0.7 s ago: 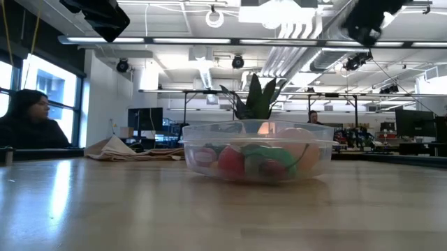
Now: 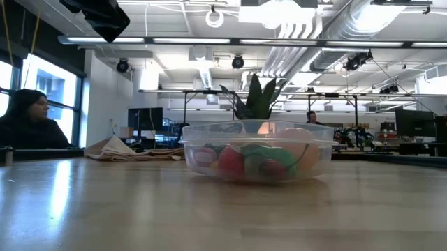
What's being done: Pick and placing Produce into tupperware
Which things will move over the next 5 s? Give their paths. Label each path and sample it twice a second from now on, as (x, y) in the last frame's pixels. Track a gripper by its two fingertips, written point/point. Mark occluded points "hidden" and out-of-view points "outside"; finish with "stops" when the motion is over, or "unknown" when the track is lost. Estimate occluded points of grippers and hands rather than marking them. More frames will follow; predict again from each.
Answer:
robot's left gripper: (121, 17)/(114, 9) (121, 17)/(114, 10) (121, 17)/(114, 9) (121, 17)/(114, 9) (121, 17)/(114, 9) (121, 16)/(114, 9) (121, 17)/(114, 9) outside outside outside outside
robot's right gripper: outside outside (355, 23)/(355, 23) (351, 50)/(351, 50) (352, 76)/(352, 76) stops

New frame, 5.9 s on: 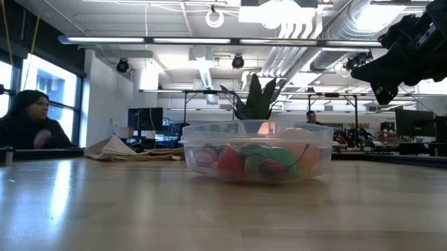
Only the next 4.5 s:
robot's left gripper: outside outside outside (92, 44)/(83, 37) stops

